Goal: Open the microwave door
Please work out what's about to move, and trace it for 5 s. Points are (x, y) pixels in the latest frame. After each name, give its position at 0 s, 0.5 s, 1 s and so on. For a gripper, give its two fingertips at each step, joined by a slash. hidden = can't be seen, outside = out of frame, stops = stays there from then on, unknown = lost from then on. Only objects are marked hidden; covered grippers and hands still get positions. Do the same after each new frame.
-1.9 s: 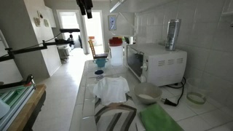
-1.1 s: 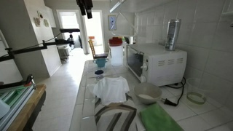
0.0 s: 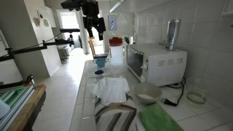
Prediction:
gripper: (101, 40)/(92, 38) (105, 44)/(93, 42) (106, 46)/(93, 44) (115, 51)/(101, 52) (120, 49)/(107, 51) (120, 48)/(107, 51) (121, 51)/(108, 55) (125, 54)/(112, 60) (125, 51)/(114, 59) (133, 41)/(124, 52) (134, 40)/(125, 51)

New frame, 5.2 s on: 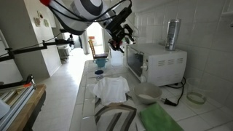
gripper: (133, 42)/(124, 52) (132, 45)/(122, 54) (132, 46)/(122, 54) (133, 46)/(122, 54) (133, 47)/(122, 55) (132, 48)/(121, 56) (133, 50)/(121, 57) (134, 50)/(122, 57) stops

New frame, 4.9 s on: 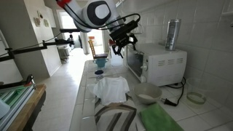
glass microwave door: (134, 61) (134, 61) (133, 62) (133, 62) (132, 62) (130, 63) (130, 63) (131, 62) (132, 62) (129, 64) (128, 65)
gripper: (135, 50)/(123, 58) (135, 51)/(124, 58) (133, 55)/(128, 58) (132, 57)/(130, 58) (131, 57)/(129, 58) (129, 58)/(127, 59) (129, 58)/(127, 59) (131, 54)/(126, 59) (131, 52)/(125, 59) (126, 57)/(121, 62) (123, 58)/(117, 64)

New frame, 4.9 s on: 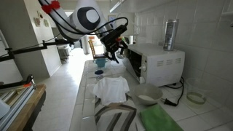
glass microwave door: (129, 64) (127, 66) (126, 67) (125, 69) (124, 69) (124, 70) (123, 71) (122, 72) (122, 74) stops
gripper: (124, 58)/(118, 63) (121, 60)/(114, 66) (118, 63)/(111, 68) (116, 65)/(109, 70) (115, 66)/(108, 70) (113, 67)/(106, 72) (112, 69)/(105, 73) (111, 70)/(105, 73) (109, 71)/(103, 74) (108, 72)/(103, 75) (107, 73)/(102, 76)

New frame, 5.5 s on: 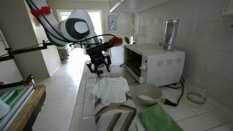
gripper: (109, 72)/(100, 77) (109, 69)/(97, 75) (108, 58)/(93, 61) (106, 52)/(89, 53) (109, 51)/(91, 54) (102, 55)/(87, 56) (102, 53)/(89, 53) (103, 53)/(91, 53) (104, 54)/(95, 54) (105, 54)/(98, 54) (103, 55)/(98, 53)

